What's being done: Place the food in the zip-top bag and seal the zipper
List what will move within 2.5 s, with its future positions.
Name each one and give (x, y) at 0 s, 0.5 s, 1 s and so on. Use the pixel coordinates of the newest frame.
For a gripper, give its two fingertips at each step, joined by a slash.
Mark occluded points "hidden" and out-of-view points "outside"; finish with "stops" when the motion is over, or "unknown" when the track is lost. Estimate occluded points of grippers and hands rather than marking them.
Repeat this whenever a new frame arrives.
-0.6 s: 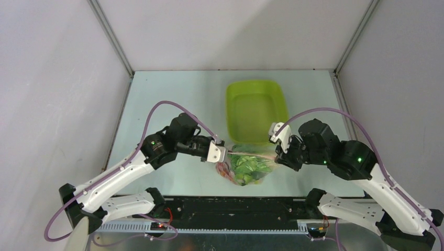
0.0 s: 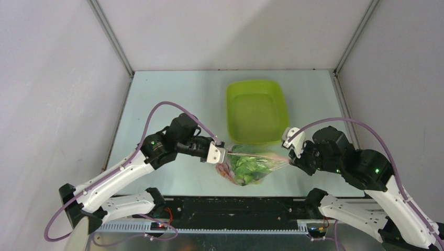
clear zip-top bag of toy food: (248, 166) (244, 163) (228, 147) (204, 122) (192, 119) (182, 120)
left gripper: (228, 154)/(228, 151) (223, 147)/(223, 144) (226, 123)/(225, 119) (198, 94)/(195, 91) (175, 89)/(172, 86) (156, 80)/(129, 94)
right gripper: (289, 163)/(290, 159) (289, 167)/(295, 149) (291, 155)/(310, 134) (293, 146)/(316, 136) (291, 142)/(314, 137) (292, 134)/(312, 133)

